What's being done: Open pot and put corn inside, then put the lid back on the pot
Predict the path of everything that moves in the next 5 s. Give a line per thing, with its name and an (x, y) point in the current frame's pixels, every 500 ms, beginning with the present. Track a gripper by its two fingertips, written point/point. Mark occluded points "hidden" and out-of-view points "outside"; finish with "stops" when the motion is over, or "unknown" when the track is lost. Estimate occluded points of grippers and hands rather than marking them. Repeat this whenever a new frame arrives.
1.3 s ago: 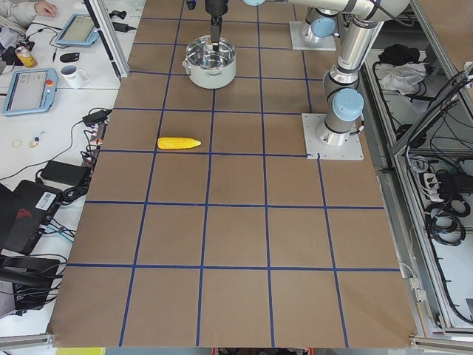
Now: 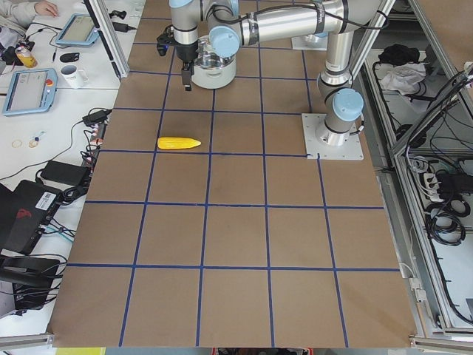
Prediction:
yellow corn cob: (178, 143) (178, 143) (178, 143) (178, 143) (178, 143) (178, 143) (180, 132) (181, 119) (183, 105) (187, 84) (190, 71)
left gripper: (188, 91)/(188, 82) (182, 110)/(183, 101) (177, 129)/(177, 120) (171, 146)/(172, 137) (170, 148)/(171, 139) (169, 149)/(169, 141) (171, 137)/(171, 129) (173, 124)/(173, 116) (175, 108)/(175, 101) (180, 88)/(180, 81) (183, 75)/(183, 68)

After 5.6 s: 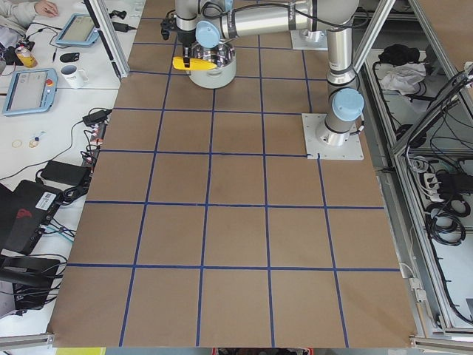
yellow corn cob: (194, 64) (205, 51) (213, 44) (212, 51) (211, 58) stops
glass pot lid: (210, 31) hidden hidden hidden hidden hidden (211, 25) (209, 43) (209, 47) stops
left gripper: (187, 67)/(187, 61) (198, 54)/(198, 48) (206, 47)/(206, 40) (206, 52)/(206, 45) (205, 56)/(205, 48) (199, 58)/(200, 50) (195, 58)/(196, 50) (199, 55)/(200, 48) (203, 57)/(203, 49) (205, 60)/(205, 52) (207, 63)/(207, 55)
right gripper: (210, 27)/(210, 22) outside outside outside outside outside (211, 21)/(211, 17) (208, 40)/(208, 35) (208, 44)/(208, 39) stops

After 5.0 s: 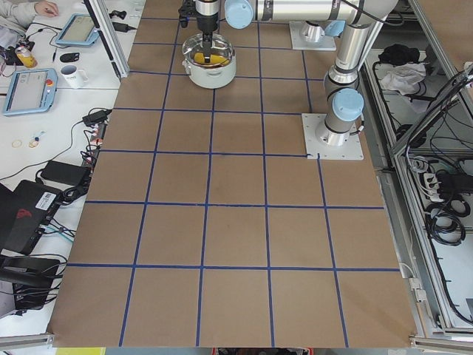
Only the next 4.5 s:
right gripper: (208, 45)/(208, 41) (208, 45)/(208, 41) (209, 45)/(209, 41) (209, 46)/(209, 41) (210, 46)/(210, 42) (210, 46)/(210, 42) (211, 47)/(211, 43) (211, 48)/(211, 42) (210, 47)/(210, 40) (210, 37)/(210, 30)

